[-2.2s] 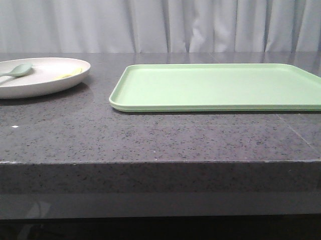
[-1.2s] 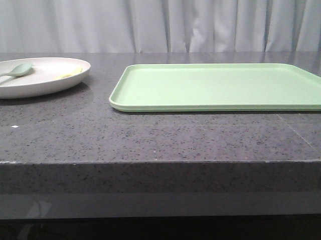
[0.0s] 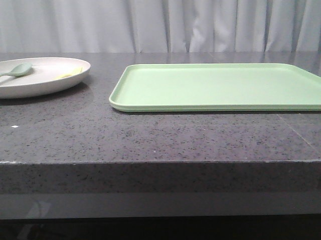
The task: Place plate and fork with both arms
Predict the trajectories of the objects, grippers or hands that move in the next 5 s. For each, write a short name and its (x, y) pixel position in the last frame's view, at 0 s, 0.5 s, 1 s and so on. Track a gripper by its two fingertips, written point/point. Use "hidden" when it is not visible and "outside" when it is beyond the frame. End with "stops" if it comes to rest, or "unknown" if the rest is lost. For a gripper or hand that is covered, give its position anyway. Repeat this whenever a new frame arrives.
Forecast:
pale pink plate: (30, 77) (30, 77) (30, 77) (30, 77) (30, 77) (30, 77) (30, 77) (31, 77) (46, 61) (100, 38) (188, 39)
yellow plastic fork: (65, 76) (65, 76) (65, 76) (65, 76) (65, 76) (65, 76) (65, 76) (66, 76) (83, 60) (140, 36) (222, 40)
grey-green spoon: (10, 74) (10, 74) (10, 74) (10, 74) (10, 74) (10, 74) (10, 74) (11, 72) (27, 57) (78, 35) (160, 35)
robot's left gripper: outside outside outside outside outside outside outside outside outside (49, 34)/(50, 33) (125, 37)/(126, 36)

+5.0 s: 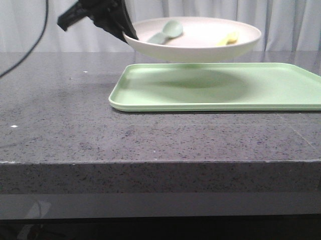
pale pink plate: (192, 40) (224, 64) (227, 72) (229, 76) stops
yellow plastic fork: (226, 41) (251, 63) (255, 72) (257, 77) stops
grey-green spoon: (164, 35) (188, 60) (192, 68) (195, 73) stops
robot's left gripper: (126, 39)/(128, 38) (158, 67)/(159, 66) (164, 79)/(166, 78) (155, 66)/(174, 58) outside outside outside outside outside outside outside
robot's right gripper: outside outside outside outside outside outside outside (275, 6)/(300, 7) (244, 47)/(266, 48) (247, 66)/(269, 68) (246, 69)/(268, 71)

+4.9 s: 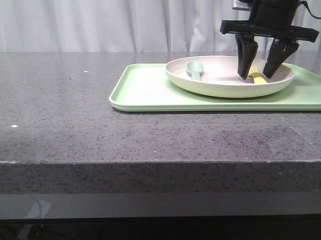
yellow plastic fork: (257, 77) (257, 77) (254, 77) (259, 66) (283, 51) (313, 62) (312, 81) (310, 85) stops
robot's right gripper: (246, 69)/(268, 71) (246, 73)/(267, 75) (248, 74)/(259, 75) (251, 71)/(259, 72) (282, 20)/(292, 20) outside (312, 79)/outside (305, 77)/outside outside outside outside

